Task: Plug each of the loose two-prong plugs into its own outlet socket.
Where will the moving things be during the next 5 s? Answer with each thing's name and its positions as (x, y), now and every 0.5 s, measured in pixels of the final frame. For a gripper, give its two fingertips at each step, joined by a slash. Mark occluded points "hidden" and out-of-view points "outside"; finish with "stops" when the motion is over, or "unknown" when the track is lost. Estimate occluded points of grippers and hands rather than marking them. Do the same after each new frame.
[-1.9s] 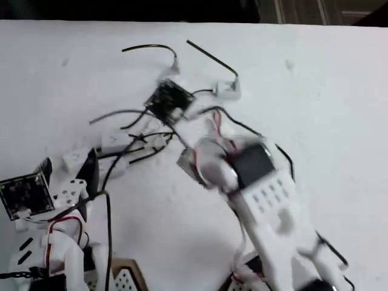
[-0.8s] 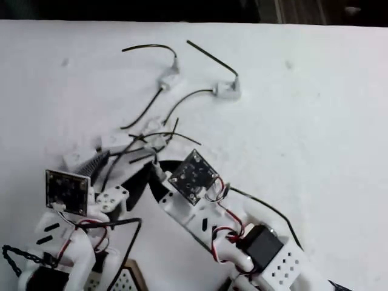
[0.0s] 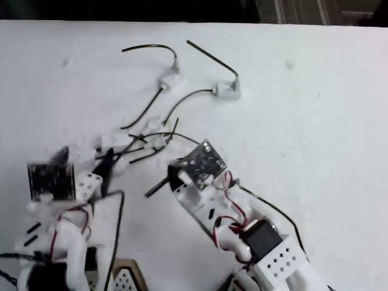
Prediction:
white plug with black cord: (181, 172) (187, 172) stops
white outlet socket with black cord: (113, 166) (113, 166) (113, 166) (113, 166) (113, 166) (108, 154) (101, 148) (99, 145) (100, 146) (104, 146) (105, 136)
white outlet socket with black cord: (116, 141) (116, 141) (116, 141) (116, 141) (117, 141) (115, 134) (110, 129) (108, 127) (108, 127) (110, 127) (112, 127)
white plug with black cord: (155, 143) (155, 143) (155, 143) (155, 143) (155, 143) (152, 139) (148, 137) (145, 136) (145, 136) (146, 135) (147, 131)
white plug with black cord: (150, 128) (150, 128) (150, 128) (150, 128) (151, 126) (150, 123) (146, 120) (145, 119) (144, 118) (142, 117) (139, 113)
left gripper: (67, 145)/(112, 147) (68, 144)/(102, 151) (74, 150)/(98, 170) (90, 149)/(113, 171) (105, 148)/(124, 169) (102, 139)/(119, 156) (86, 126)/(102, 143) (79, 126)/(95, 147) (83, 131)/(97, 160) (92, 134)/(102, 167) (96, 128)/(102, 159)
right gripper: (170, 166)/(181, 159) (176, 166)/(188, 160) (178, 166)/(189, 161) stops

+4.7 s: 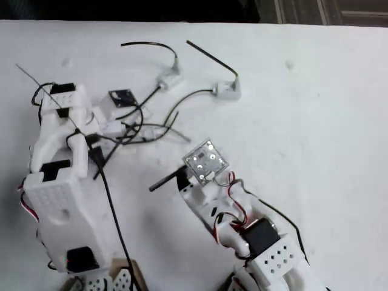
white plug with black cord: (189, 173) (189, 173) (189, 173) (209, 160) (230, 148) (234, 145) (198, 164) (163, 179) (152, 179) stops
white outlet socket with black cord: (107, 142) (104, 132) (83, 115) (100, 128) (145, 164) (156, 178) (152, 185) stops
left gripper: (97, 133)/(104, 166) (96, 124)/(101, 154) (73, 109)/(82, 126) (91, 120)/(100, 138) (136, 155)/(149, 175) (138, 163)/(155, 189) (98, 155)/(122, 174) (65, 172)/(95, 179) (64, 179)/(93, 186) stops
right gripper: (178, 169)/(190, 162) (178, 169)/(190, 162) (178, 169)/(190, 162) (199, 156)/(211, 151) (221, 143)/(234, 140) (226, 140)/(239, 138) (187, 161)/(200, 156) (154, 177)/(166, 170) (144, 179)/(155, 172) stops

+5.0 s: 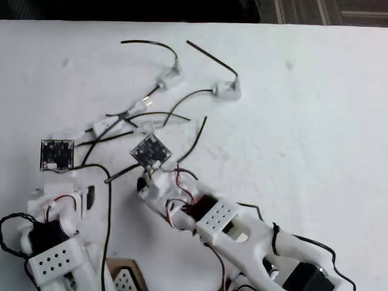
white plug with black cord: (150, 178) (144, 176) (149, 180) (148, 181) (152, 186) (154, 187) (154, 187) (171, 174) (208, 142) (234, 106) (232, 102)
white outlet socket with black cord: (152, 186) (152, 184) (155, 184) (156, 185) (157, 185) (159, 184) (159, 184) (177, 171) (216, 138) (244, 105) (243, 103)
right gripper: (141, 179)/(152, 172) (135, 179)/(146, 171) (142, 186)/(152, 177) (143, 187)/(153, 178) (146, 190)/(156, 181) (149, 192)/(159, 182) (149, 191)/(159, 182) (165, 178)/(176, 170) (201, 145)/(214, 138) (227, 109)/(241, 104) (225, 105)/(238, 100)

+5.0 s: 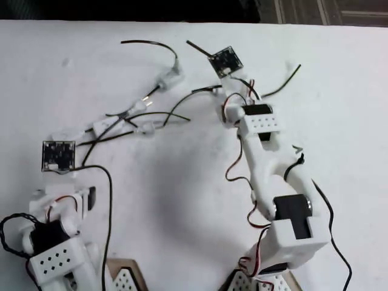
white plug with black cord: (145, 129) (145, 129) (145, 129) (145, 129) (145, 129) (145, 129) (144, 125) (158, 147) (169, 159) (173, 164) (180, 156)
left gripper: (65, 181)/(94, 188) (65, 181)/(94, 188) (69, 180)/(98, 187) (62, 178)/(92, 184) (61, 181)/(90, 187) (62, 185)/(91, 192) (62, 187)/(92, 193) (62, 187)/(92, 193) (62, 187)/(92, 193) (62, 187)/(92, 193) (56, 178)/(88, 182)
right gripper: (225, 105)/(238, 100) (227, 104)/(241, 100) (222, 104)/(246, 97) (191, 129)/(217, 116) (167, 139)/(187, 122) (145, 143)/(160, 124) (139, 135)/(148, 121) (154, 153)/(163, 141) (165, 166)/(174, 153) (169, 170)/(178, 158) (175, 162)/(185, 151)

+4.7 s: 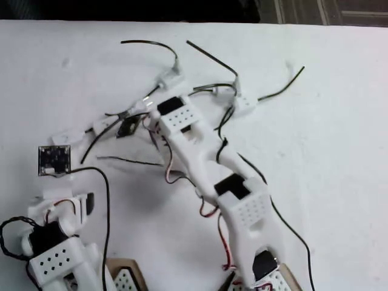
white outlet socket with black cord: (69, 139) (69, 139) (69, 139) (69, 139) (69, 139) hidden hidden (69, 139) (69, 139) (67, 139) (61, 129)
white plug with black cord: (174, 165) (184, 150) (192, 147) (173, 187) (170, 189) (186, 177) (197, 172) (198, 176) stops
left gripper: (62, 187)/(92, 193) (52, 172)/(86, 174) (56, 155)/(96, 154) (114, 152)/(154, 161) (139, 158)/(169, 186) (91, 153)/(124, 165) (61, 146)/(92, 152) (57, 133)/(78, 151) (59, 130)/(76, 155) (61, 130)/(74, 155) (55, 120)/(66, 142)
right gripper: (170, 171)/(178, 159) (179, 156)/(190, 146) (184, 150)/(198, 143) (165, 190)/(176, 181) (159, 188)/(171, 180) (175, 175)/(188, 169) (184, 170)/(199, 165) (186, 175)/(201, 170) (187, 178)/(202, 172) stops

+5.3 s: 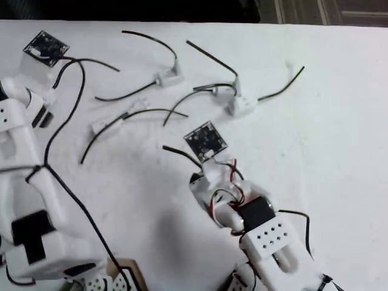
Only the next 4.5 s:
white outlet socket with black cord: (46, 102) (118, 138) (166, 186) (175, 196) (175, 196) (173, 189) (163, 179) (154, 178) (148, 180) (132, 167)
white plug with black cord: (206, 174) (237, 159) (239, 157) (248, 156) (255, 155) (255, 155) (255, 155) (254, 155) stops
left gripper: (39, 94)/(53, 117) (105, 130)/(119, 151) (109, 154)/(136, 174) (137, 170)/(164, 191) (161, 183)/(186, 205) (166, 186)/(189, 207) (145, 165)/(163, 183) (138, 157)/(154, 174) (148, 165)/(166, 181) (114, 157)/(131, 175)
right gripper: (195, 173)/(209, 169) (226, 155)/(241, 153) (227, 154)/(242, 152) (237, 152)/(253, 151) (245, 150)/(260, 150) (245, 150)/(260, 150) (245, 150)/(260, 150) (244, 151)/(259, 151) stops

